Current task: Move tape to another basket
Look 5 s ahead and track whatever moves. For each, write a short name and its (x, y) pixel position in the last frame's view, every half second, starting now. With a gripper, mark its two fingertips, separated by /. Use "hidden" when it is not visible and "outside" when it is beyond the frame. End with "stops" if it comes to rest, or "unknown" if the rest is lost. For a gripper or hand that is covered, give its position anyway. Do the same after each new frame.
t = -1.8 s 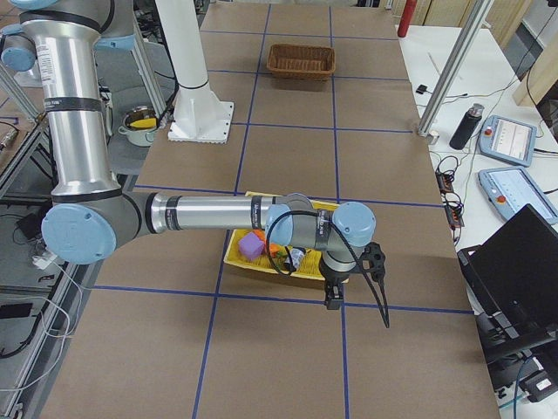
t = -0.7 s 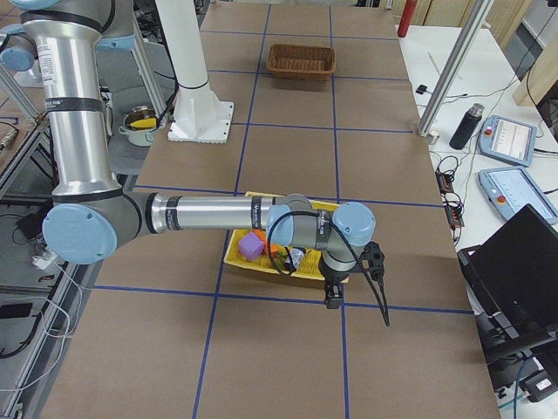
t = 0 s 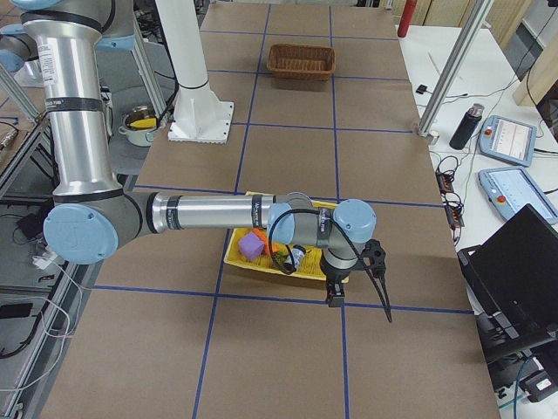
yellow tape roll: hidden hidden (304, 230) (304, 230) (304, 230) (304, 230) (304, 230) (304, 230) (309, 223) (313, 215) (320, 199)
robot's left gripper: outside/(305, 2) outside/(309, 2) outside/(311, 1) outside stops
robot's right gripper: (325, 270)/(329, 301) (329, 258)/(337, 287) (333, 239)/(344, 267) (330, 216)/(344, 239) (321, 219)/(338, 240) (314, 220)/(332, 239) (308, 221)/(325, 239) (304, 226)/(322, 243) (307, 233)/(320, 246) (311, 235)/(315, 239) (321, 208)/(325, 212)

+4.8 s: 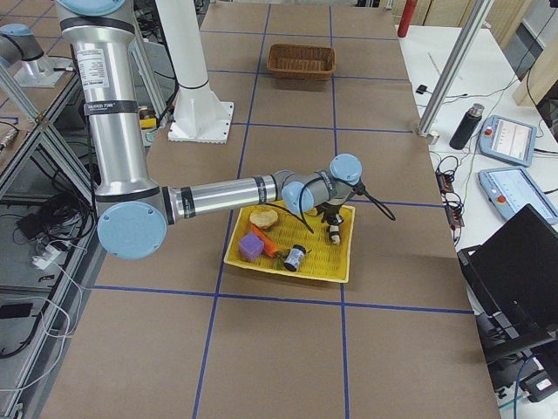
yellow tape roll: (316, 209) (327, 180) (338, 151) (339, 125) (327, 105) (318, 88) (308, 73) (301, 64) (295, 57) (289, 50) (285, 43)
robot's left gripper: outside/(316, 2) outside/(321, 1) outside/(336, 1) outside/(345, 2) (344, 6)/(345, 6) (340, 20)/(343, 13) (337, 31)/(344, 19) (327, 43)/(335, 30) (319, 41)/(329, 25) (308, 37)/(317, 20) (295, 36)/(304, 17)
robot's right gripper: (317, 219)/(321, 223) (331, 182)/(335, 187) (343, 150)/(345, 155) (340, 132)/(342, 137) (329, 117)/(330, 122) (316, 102)/(316, 107) (307, 86)/(307, 91) (304, 75)/(305, 80) (294, 67)/(295, 73) (288, 58)/(289, 63) (285, 52)/(286, 57)

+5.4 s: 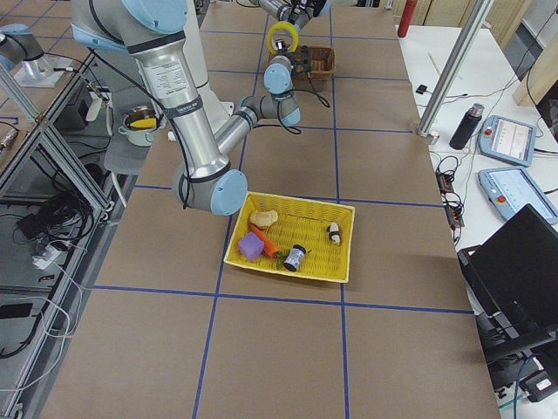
robot's left gripper: (288, 31)/(297, 11) (283, 34)/(293, 14) (281, 36)/(292, 16) (280, 37)/(291, 18) (281, 37)/(290, 20) (280, 38)/(289, 23) (280, 38)/(288, 24) (280, 37)/(286, 27) (281, 34)/(283, 30) (281, 36)/(284, 31) (284, 39)/(287, 34)
robot's right gripper: (284, 50)/(286, 55) (284, 49)/(285, 55) (283, 49)/(285, 55) (283, 49)/(285, 55) (283, 49)/(284, 54) (283, 49)/(284, 54) (284, 47)/(285, 55) (283, 41)/(287, 61) (283, 40)/(287, 60) (288, 46)/(293, 70) (314, 67)/(319, 92)

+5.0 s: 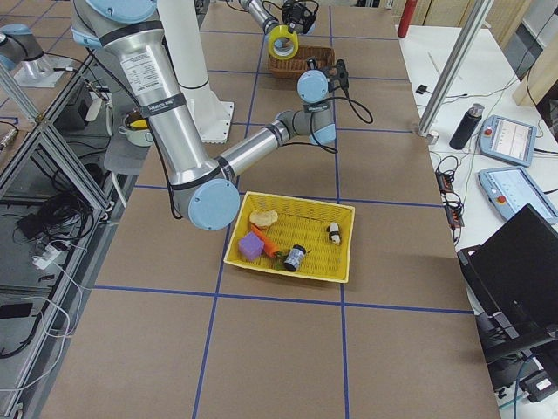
yellow tape roll: (282, 43) (304, 37) (325, 31) (327, 29) (323, 29) (319, 29) (313, 44) (310, 52) (308, 58) stops
robot's left gripper: (284, 38)/(286, 33) (300, 46)/(302, 41) (327, 34)/(328, 30) (335, 25)/(336, 23) (333, 25)/(333, 25) (317, 36)/(317, 37) (308, 50)/(308, 52) (306, 63)/(306, 65) (303, 61)/(303, 67) (308, 36)/(308, 46) (319, 1)/(317, 11)
robot's right gripper: (312, 66)/(317, 91) (344, 89)/(350, 115) (365, 123)/(371, 150) (374, 163)/(384, 189) (366, 188)/(379, 212) (344, 201)/(356, 225) (330, 207)/(339, 232) (323, 209)/(331, 233) (322, 209)/(329, 234) (325, 211)/(333, 236) (322, 230)/(328, 258)

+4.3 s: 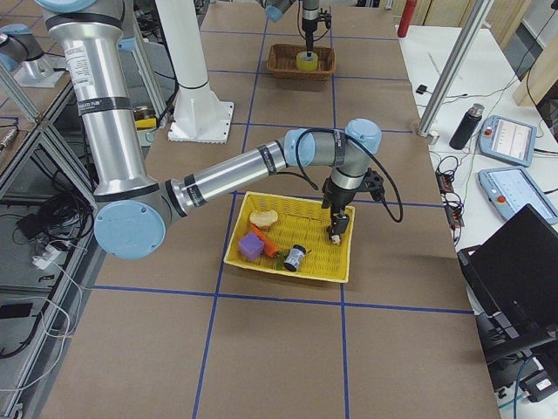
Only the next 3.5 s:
robot's left gripper: (304, 52)/(305, 61) (315, 15)/(314, 26) outside outside stops
robot's right gripper: (323, 209)/(331, 234) (324, 217)/(331, 243) (320, 248)/(325, 277) (307, 266)/(310, 298) (302, 271)/(304, 303) stops

